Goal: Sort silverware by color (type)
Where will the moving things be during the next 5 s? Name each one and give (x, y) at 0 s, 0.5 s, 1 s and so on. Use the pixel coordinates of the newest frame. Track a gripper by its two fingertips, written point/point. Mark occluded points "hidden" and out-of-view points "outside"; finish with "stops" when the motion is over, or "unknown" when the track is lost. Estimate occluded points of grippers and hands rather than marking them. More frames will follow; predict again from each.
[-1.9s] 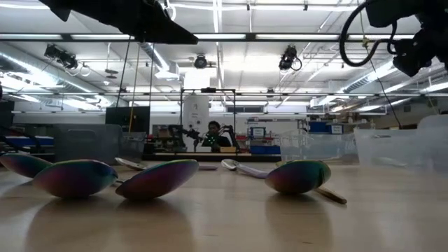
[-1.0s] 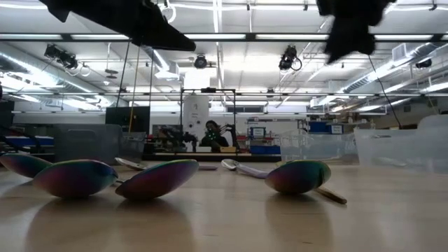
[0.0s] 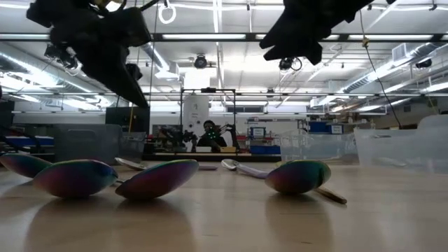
robot's left gripper: (145, 108)/(139, 103) (124, 114)/(111, 108) (117, 124)/(100, 121) (66, 131)/(41, 132) (54, 147)/(25, 149) (90, 150)/(65, 154) (92, 152)/(67, 154) (93, 158)/(67, 162) (87, 165)/(62, 168) (76, 175)/(49, 179) (55, 178)/(52, 179)
robot's right gripper: (261, 48)/(265, 59) (259, 28)/(262, 37) (261, 33)/(265, 42) stops

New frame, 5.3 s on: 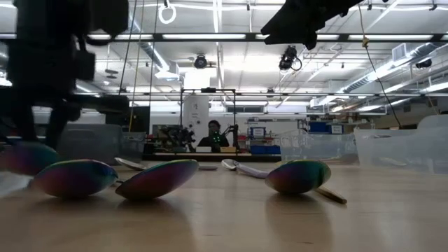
iridescent metal spoon: (32, 158) (87, 84) (123, 41) (136, 50) (123, 74) (112, 98) (106, 116) (105, 120) (106, 124) (108, 133) hidden
robot's left gripper: (41, 173)/(38, 174) (73, 116)/(70, 116) (117, 58)/(115, 58) (132, 58)/(132, 58) (119, 77)/(120, 77) (113, 102)/(115, 103) (99, 126)/(100, 126) (98, 128)/(99, 128) (98, 127)/(100, 127) (100, 138)/(102, 138) (96, 148)/(98, 149)

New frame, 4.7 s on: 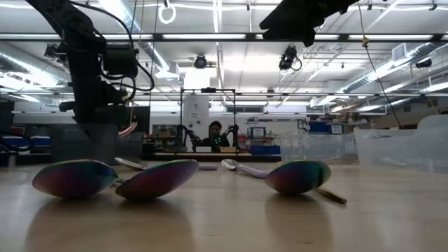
iridescent metal spoon: (75, 178) (75, 178) (75, 178) (75, 178) (75, 178) (75, 178) (75, 178) (75, 178) (75, 178) (74, 177) (88, 177)
iridescent metal spoon: (148, 179) (148, 179) (148, 179) (148, 179) (148, 179) (148, 179) (148, 179) (148, 179) (148, 179) (147, 179) (166, 178)
robot's left gripper: (98, 144)/(100, 145) (96, 148)/(98, 149) (94, 148)/(99, 149) (108, 130)/(115, 131) (122, 121)/(128, 121) (134, 114)/(141, 112) (141, 119)/(133, 117) (134, 149)/(118, 149) (118, 159)/(90, 161) (87, 186)/(52, 190) (56, 193)/(43, 194)

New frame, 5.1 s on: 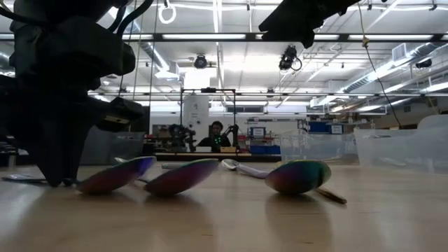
iridescent metal spoon: (91, 177) (87, 177) (92, 155) (97, 149) (127, 84) (132, 76) (132, 85) (134, 72) (132, 75) (124, 98) (116, 112)
iridescent metal spoon: (171, 178) (180, 176) stops
robot's left gripper: (50, 194)/(44, 194) (49, 190)/(45, 190) (65, 161)/(61, 161) (77, 148)/(73, 148) (110, 94)/(108, 94) (119, 81)/(117, 81) (118, 92)/(117, 92) (127, 72)/(126, 72) (128, 82)/(128, 82) (124, 102)/(125, 102) (114, 119)/(115, 119)

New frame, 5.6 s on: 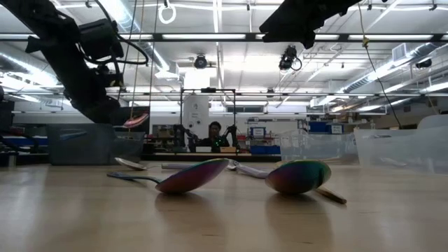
iridescent metal spoon: (107, 128) (104, 135) (105, 150) stops
silver spoon with lavender handle: (165, 166) (165, 166) (165, 166) (165, 166) (165, 166) (165, 166) (165, 166) (165, 166) (166, 166) (167, 166) (175, 146)
robot's left gripper: (108, 128)/(109, 129) (103, 135)/(104, 136) (100, 137)/(103, 138) (116, 118)/(121, 120) (138, 97)/(141, 96) (149, 124)/(149, 123) (162, 152)/(166, 154) (162, 160)/(164, 162) (158, 170)/(159, 172) (155, 173)/(155, 173) (161, 150)/(161, 151)

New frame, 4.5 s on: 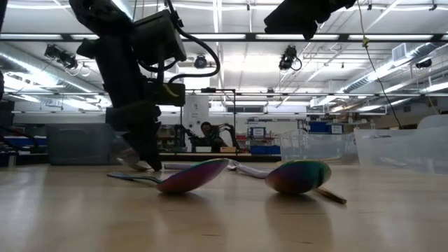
silver spoon with lavender handle: (167, 166) (175, 146) (206, 118) (218, 105) (227, 94) (238, 88) (253, 93) (268, 97) (299, 78) (326, 72) (341, 69)
robot's left gripper: (155, 173)/(155, 173) (161, 150)/(161, 151) (193, 124)/(193, 125) (209, 112)/(209, 112) (220, 101)/(220, 101) (228, 91)/(228, 91) (230, 85)/(233, 86) stops
robot's right gripper: (266, 25)/(266, 34) (266, 33)/(268, 40) (256, 59)/(260, 65) (244, 63)/(248, 68) (252, 70)/(254, 71) (252, 69)/(253, 69) (261, 75)/(261, 75) (282, 83)/(282, 84) (313, 56)/(313, 56) (340, 46)/(340, 46) (367, 48)/(367, 49)

